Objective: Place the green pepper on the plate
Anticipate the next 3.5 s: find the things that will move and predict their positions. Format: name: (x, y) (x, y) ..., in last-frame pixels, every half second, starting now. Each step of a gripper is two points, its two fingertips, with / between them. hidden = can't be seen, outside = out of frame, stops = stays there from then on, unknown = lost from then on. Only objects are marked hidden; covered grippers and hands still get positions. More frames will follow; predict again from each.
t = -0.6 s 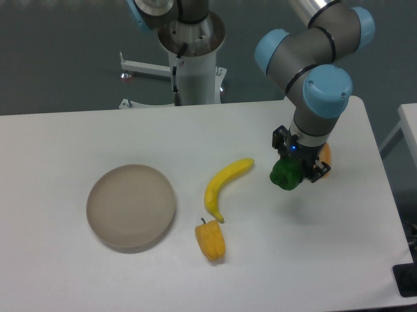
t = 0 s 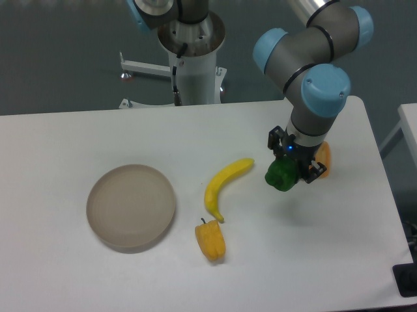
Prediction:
green bell pepper: (283, 174) (217, 186) (151, 197) (128, 206) (132, 210) (136, 210) stops
gripper: (293, 173)/(287, 168) (214, 186)/(208, 181) (140, 196)/(135, 191) (141, 206)/(126, 192) (149, 208)/(123, 184) (242, 197)/(212, 175) (299, 188)/(270, 165) (309, 180)/(283, 154)

